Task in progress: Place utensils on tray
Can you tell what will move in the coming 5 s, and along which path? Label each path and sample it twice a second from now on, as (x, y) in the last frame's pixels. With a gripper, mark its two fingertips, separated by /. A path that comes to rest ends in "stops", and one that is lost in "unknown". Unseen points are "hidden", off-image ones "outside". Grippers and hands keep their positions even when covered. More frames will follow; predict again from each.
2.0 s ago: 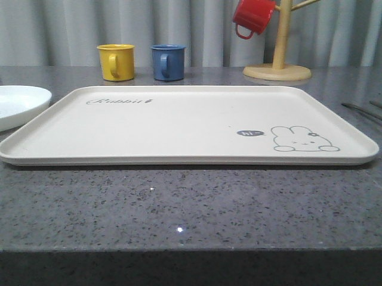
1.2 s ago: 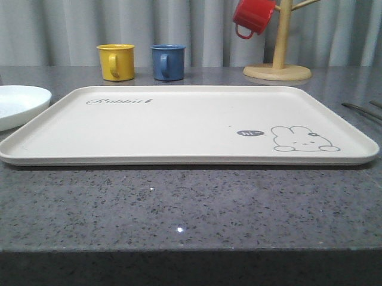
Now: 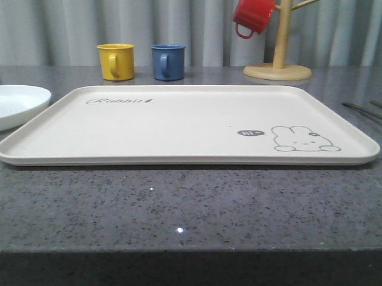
white round plate: (17, 106) (17, 106) (17, 106) (17, 106) (12, 106) (9, 64) (92, 75) (128, 105) (128, 119) stops
robot's left gripper: outside outside outside outside outside outside (123, 9)/(123, 10) (153, 116)/(154, 117) (119, 53)/(133, 65) outside outside

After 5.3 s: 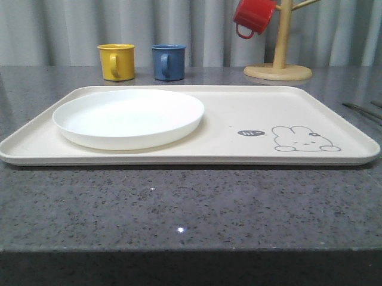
metal fork: (368, 112) (368, 112) (368, 112) (368, 112) (368, 112) (368, 112) (368, 112) (365, 84) (335, 79) (283, 102) (249, 118)
robot's right gripper: outside outside outside outside outside outside (374, 114)/outside (381, 114)/outside (311, 41)/(317, 42) (252, 81)/(258, 82) (242, 104)/(248, 105)

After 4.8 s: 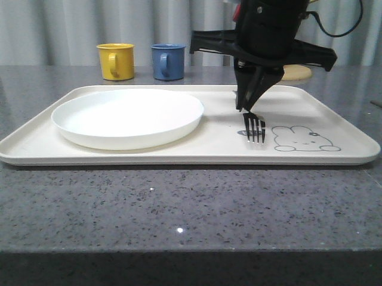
metal fork: (251, 117) (247, 121) (244, 125) stops
pair of metal chopsticks: (377, 104) (377, 104) (377, 104) (378, 104) (372, 106) (334, 114) (297, 123) (281, 126) stops
robot's right gripper: (247, 97)/(252, 98) (233, 101)/(254, 105) (355, 48)/outside outside outside outside (277, 97)/(288, 98) (275, 114)/(286, 114) (277, 97)/(307, 99) outside outside

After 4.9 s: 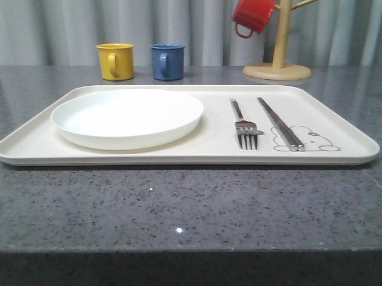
metal spoon: hidden hidden hidden (366, 64) (335, 101) (332, 127) (328, 127) stops
robot's right gripper: outside outside outside (369, 59)/(375, 60) (309, 76)/(315, 76) (309, 106)/(315, 107) (304, 68)/(326, 70) outside outside outside outside

